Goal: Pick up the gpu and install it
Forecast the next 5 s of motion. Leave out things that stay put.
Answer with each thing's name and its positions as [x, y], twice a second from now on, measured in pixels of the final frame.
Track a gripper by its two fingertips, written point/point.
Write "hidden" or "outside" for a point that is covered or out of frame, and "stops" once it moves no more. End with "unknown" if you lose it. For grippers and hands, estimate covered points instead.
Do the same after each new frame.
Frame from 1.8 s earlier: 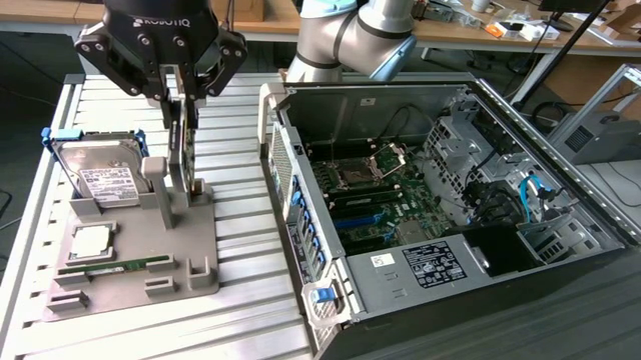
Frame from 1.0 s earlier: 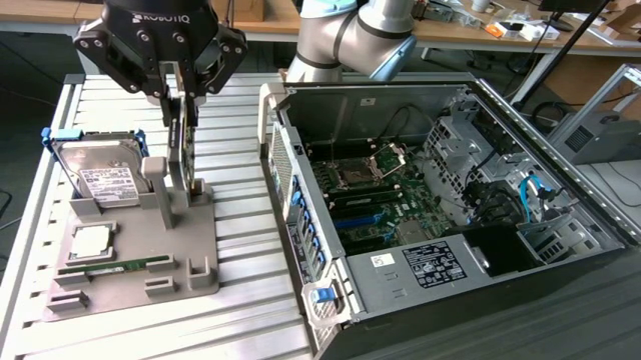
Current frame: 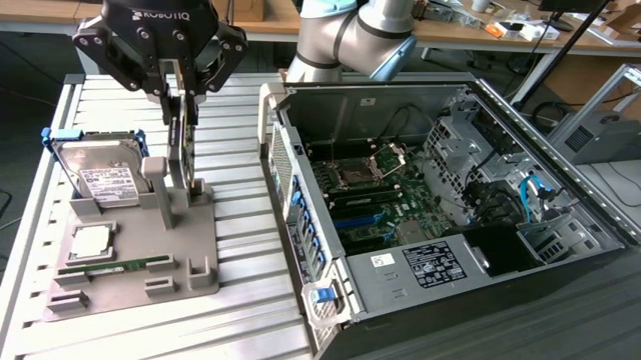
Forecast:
black graphics card: [180, 136] [180, 135] [180, 134] [183, 133] [186, 132] [189, 131] [192, 130] [196, 129] [200, 128] [205, 127] [208, 126]
gripper: [190, 117]/[173, 117] [190, 116]/[172, 116] [190, 115]/[173, 115] [190, 114]/[173, 114] [191, 114]/[173, 114] [196, 114]/[179, 114] [201, 114]/[184, 113] [206, 114]/[189, 113] [210, 113]/[193, 113] [213, 113]/[196, 113] [216, 113]/[199, 113]

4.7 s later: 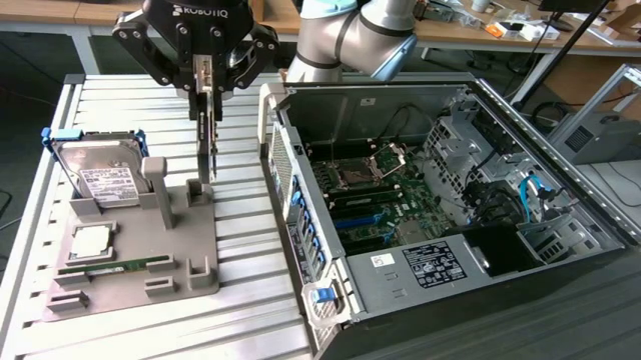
black graphics card: [206, 126] [209, 126] [212, 125] [215, 125] [217, 125] [220, 125] [223, 125] [226, 125] [228, 125] [232, 124] [235, 124]
gripper: [215, 113]/[198, 113] [217, 113]/[200, 112] [219, 113]/[203, 112] [222, 113]/[205, 112] [224, 113]/[207, 112] [226, 113]/[210, 112] [229, 113]/[213, 112] [232, 112]/[216, 112] [235, 112]/[218, 111] [238, 112]/[222, 111] [241, 112]/[225, 111]

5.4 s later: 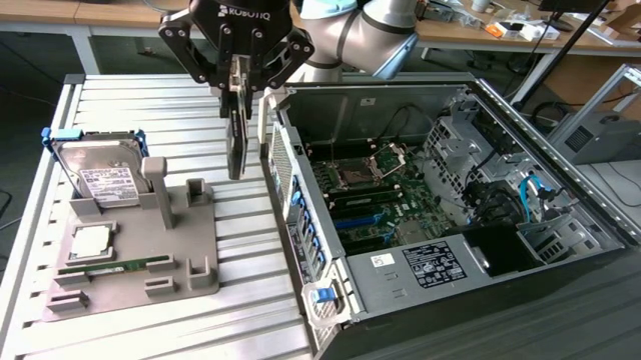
black graphics card: [237, 124] [242, 123] [246, 123] [250, 123] [253, 122] [253, 122] [254, 122] [258, 122] [262, 122] [267, 121] [271, 121]
gripper: [243, 112]/[227, 111] [246, 112]/[230, 111] [250, 112]/[234, 110] [253, 111]/[238, 110] [256, 111]/[241, 110] [257, 111]/[241, 110] [257, 111]/[241, 110] [260, 111]/[245, 110] [265, 111]/[249, 110] [269, 111]/[254, 110] [275, 111]/[260, 109]

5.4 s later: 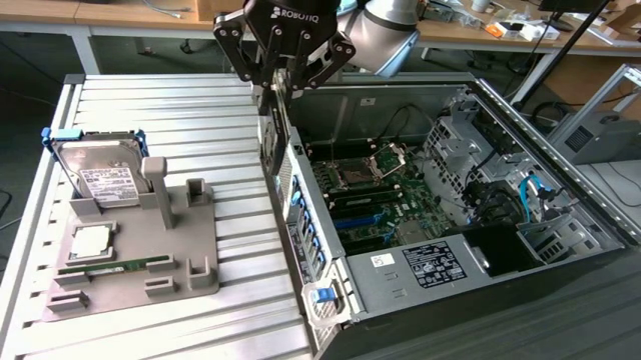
black graphics card: [275, 121] [281, 120] [286, 120] [291, 120] [296, 119] [300, 119] [304, 119] [308, 119] [313, 118] [317, 118] [321, 118]
gripper: [279, 110]/[264, 109] [285, 110]/[270, 109] [291, 110]/[276, 109] [295, 110]/[280, 108] [299, 110]/[285, 108] [303, 109]/[289, 108] [307, 109]/[293, 108] [311, 109]/[297, 108] [316, 109]/[302, 108] [320, 109]/[306, 107] [324, 108]/[311, 107]

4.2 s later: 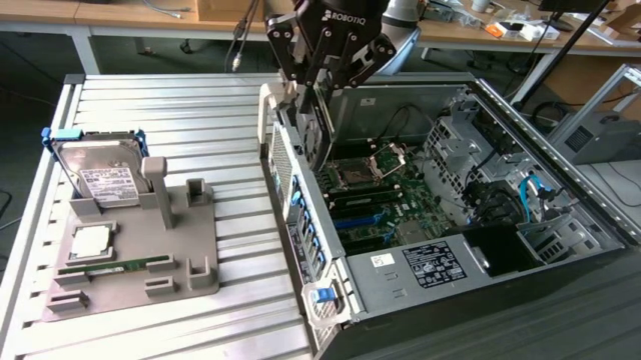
black graphics card: [314, 118] [319, 118] [323, 117] [327, 117] [332, 117] [336, 117] [341, 116] [347, 116] [352, 115] [357, 115] [362, 115]
gripper: [317, 109]/[303, 108] [322, 109]/[308, 107] [326, 108]/[313, 107] [331, 108]/[317, 107] [336, 108]/[322, 107] [340, 108]/[327, 107] [345, 108]/[332, 106] [351, 107]/[338, 106] [356, 107]/[344, 106] [361, 107]/[348, 106] [366, 107]/[354, 106]

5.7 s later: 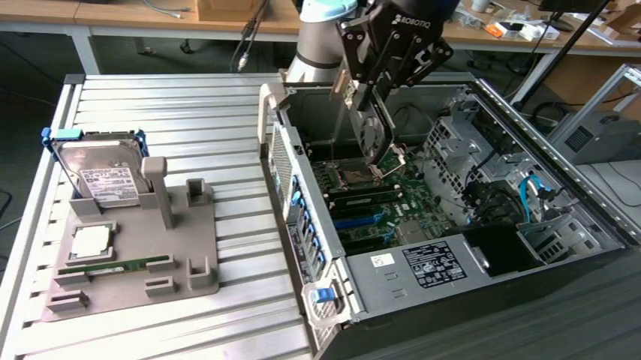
black graphics card: [368, 114] [373, 114] [377, 114] [381, 113] [383, 113] [387, 113] [391, 113] [395, 112] [400, 112] [406, 112] [411, 112]
gripper: [373, 107]/[361, 105] [377, 106]/[364, 105] [380, 106]/[368, 105] [383, 106]/[371, 105] [386, 106]/[374, 105] [390, 106]/[378, 105] [394, 106]/[383, 105] [401, 106]/[389, 105] [405, 106]/[394, 105] [411, 106]/[400, 105] [419, 107]/[408, 106]

